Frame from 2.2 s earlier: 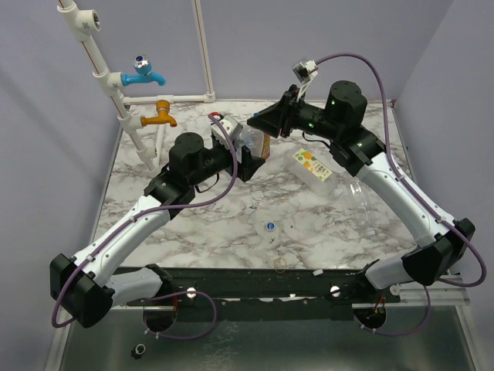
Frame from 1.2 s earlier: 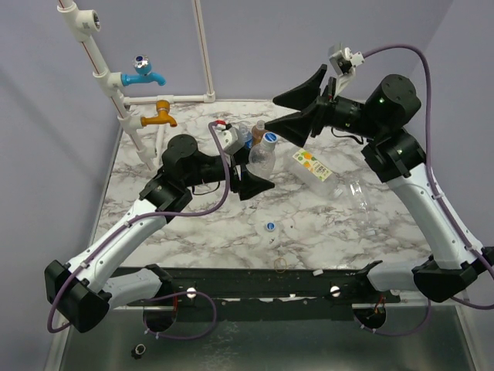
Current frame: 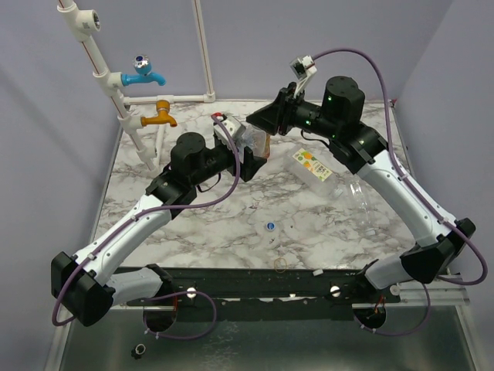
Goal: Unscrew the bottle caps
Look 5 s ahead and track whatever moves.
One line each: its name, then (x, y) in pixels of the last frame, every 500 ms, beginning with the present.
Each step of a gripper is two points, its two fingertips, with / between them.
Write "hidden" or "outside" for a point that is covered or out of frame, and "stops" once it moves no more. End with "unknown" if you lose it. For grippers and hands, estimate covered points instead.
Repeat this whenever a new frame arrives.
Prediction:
small clear bottle: (253, 141) (261, 162) (263, 163) (256, 144) (255, 145) (258, 157) (261, 170) (258, 148) (253, 144) (252, 147) (256, 155)
blue and white bottle cap: hidden hidden (277, 150) hidden hidden hidden (268, 143) hidden (256, 123) (256, 123) hidden
robot's left gripper: (248, 141)/(266, 158) (274, 162)/(277, 187) (273, 163)/(276, 188) (252, 138)/(269, 156) (250, 138)/(268, 155) (253, 142)/(269, 160) (271, 170)/(274, 192) (260, 151)/(272, 169) (248, 148)/(263, 161) (253, 154)/(266, 166) (271, 169)/(275, 184)
robot's right gripper: (249, 117)/(254, 113) (261, 148)/(260, 139) (265, 153)/(268, 120) (252, 117)/(267, 104) (250, 115)/(260, 107) (254, 118)/(259, 114) (256, 152)/(255, 143) (258, 124)/(273, 106) (249, 126)/(264, 118) (251, 123)/(256, 120) (263, 139)/(266, 132)

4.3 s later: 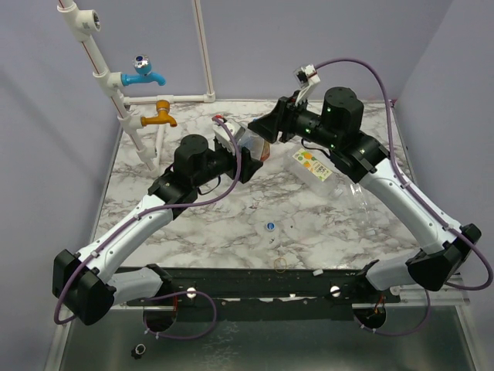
small clear bottle: (251, 144) (254, 152) (258, 159) (259, 158) (255, 151) (253, 149) (256, 161) (256, 156) (256, 159) (258, 165) (256, 168)
blue and white bottle cap: (256, 123) hidden hidden hidden hidden hidden (266, 130) hidden hidden (269, 131) hidden
robot's left gripper: (249, 150)/(263, 162) (263, 162)/(271, 176) (274, 177)/(274, 193) (263, 153)/(270, 167) (255, 150)/(264, 162) (258, 155)/(266, 166) (263, 163)/(269, 175) (260, 158)/(268, 170) (261, 159)/(269, 170) (268, 169)/(272, 182) (260, 172)/(265, 185)
robot's right gripper: (249, 124)/(259, 119) (259, 130)/(265, 126) (265, 157)/(268, 135) (256, 122)/(274, 107) (256, 117)/(261, 114) (257, 122)/(262, 118) (254, 134)/(268, 115) (252, 129)/(265, 116) (257, 124)/(261, 119) (258, 137)/(260, 130) (284, 135)/(290, 129)

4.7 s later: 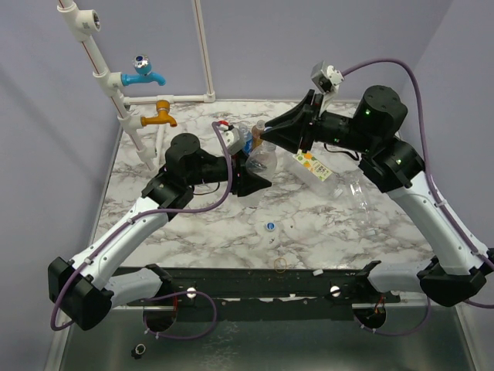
small clear bottle: (259, 167) (254, 168) (250, 169) (248, 169) (248, 166) (248, 171) (248, 176) (252, 175) (256, 176) (258, 165) (259, 163)
blue and white bottle cap: (269, 131) hidden hidden hidden (286, 220) stops
robot's left gripper: (268, 170)/(272, 182) (257, 172)/(263, 184) (255, 168)/(261, 181) (255, 167)/(261, 179) (255, 165)/(261, 177) (257, 169)/(262, 182) (255, 169)/(264, 191) (226, 149)/(247, 168) (211, 141)/(236, 153) (214, 146)/(239, 157) (219, 149)/(242, 161)
robot's right gripper: (262, 132)/(265, 125) (282, 167)/(288, 164) (283, 208)/(289, 207) (282, 217)/(292, 216) (275, 157)/(296, 148) (256, 151)/(268, 129) (251, 149)/(252, 146) (260, 148)/(265, 144) (251, 154)/(257, 151) (254, 147)/(260, 143) (249, 149)/(265, 140)

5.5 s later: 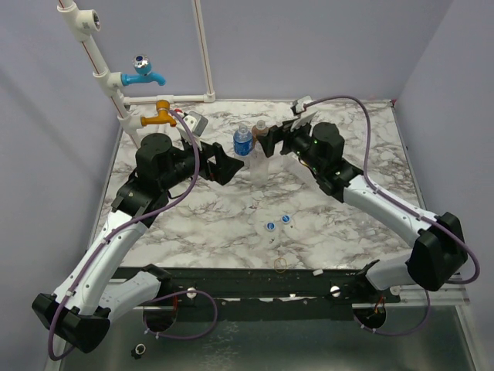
large clear bottle with fruit label and white cap: (313, 170) (312, 168) (312, 166) (310, 165) (307, 165) (304, 165) (305, 165) (307, 165) (307, 163) (307, 160) (310, 159)
robot's left gripper: (221, 149)/(243, 162) (225, 152)/(246, 166) (228, 152)/(248, 167) (231, 153)/(249, 168) stops
robot's right gripper: (258, 134)/(283, 122) (304, 149)/(329, 151) (307, 167)/(332, 171) (312, 167)/(338, 171) (307, 169)/(332, 174) (301, 141)/(325, 150) (298, 143)/(322, 151) (302, 149)/(328, 155) (292, 134)/(316, 142) (297, 156)/(322, 160) (296, 164)/(323, 164)

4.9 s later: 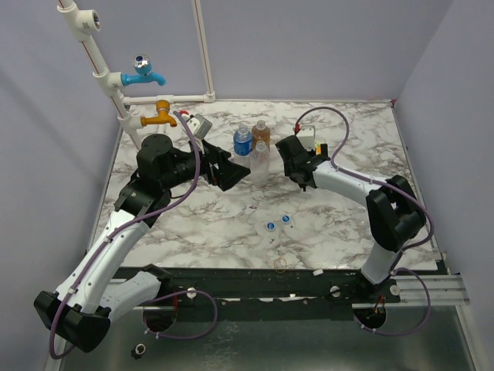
large clear bottle with fruit label and white cap: (310, 158) (310, 160) (309, 160) (309, 162) (309, 162) (307, 161) (289, 146) (265, 132) (264, 134) (263, 138) (260, 139)
robot's left gripper: (232, 154)/(250, 169) (231, 154)/(249, 170) (231, 155)/(249, 170) (231, 154)/(249, 170) (231, 154)/(248, 170) (232, 155)/(249, 172) (243, 129)/(254, 167) (248, 141)/(251, 165) (255, 134)/(255, 150) (260, 134)/(257, 147) (260, 137)/(257, 145)
robot's right gripper: (297, 166)/(324, 166) (300, 160)/(327, 160) (297, 159)/(322, 159) (296, 148)/(322, 147) (295, 159)/(320, 159) (297, 165)/(318, 166) (296, 117)/(315, 119) (269, 132)/(275, 138) (268, 134)/(269, 143) (268, 137)/(269, 147) (264, 141)/(266, 151)

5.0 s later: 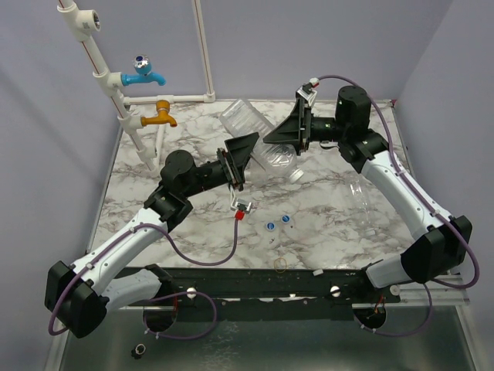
large clear bottle with fruit label and white cap: (260, 139) (257, 138) (255, 137) (255, 141) (257, 146) (258, 151) (262, 156) (274, 174) (260, 153) (254, 142) (264, 152)
robot's left gripper: (260, 137)/(257, 145) (253, 131)/(254, 144) (242, 123)/(255, 145) (248, 145)/(262, 161) (248, 150)/(262, 165) (249, 150)/(263, 164) (256, 157)/(267, 172) (268, 176)/(270, 196) (253, 151)/(264, 169) (246, 143)/(260, 158) (254, 150)/(266, 166)
robot's right gripper: (264, 141)/(266, 150) (266, 115)/(277, 119) (284, 101)/(300, 91) (270, 104)/(281, 94) (262, 105)/(269, 99) (257, 107)/(261, 104) (259, 115)/(262, 109) (272, 143)/(267, 131) (264, 107)/(278, 92) (250, 104)/(258, 100) (251, 110)/(258, 103)

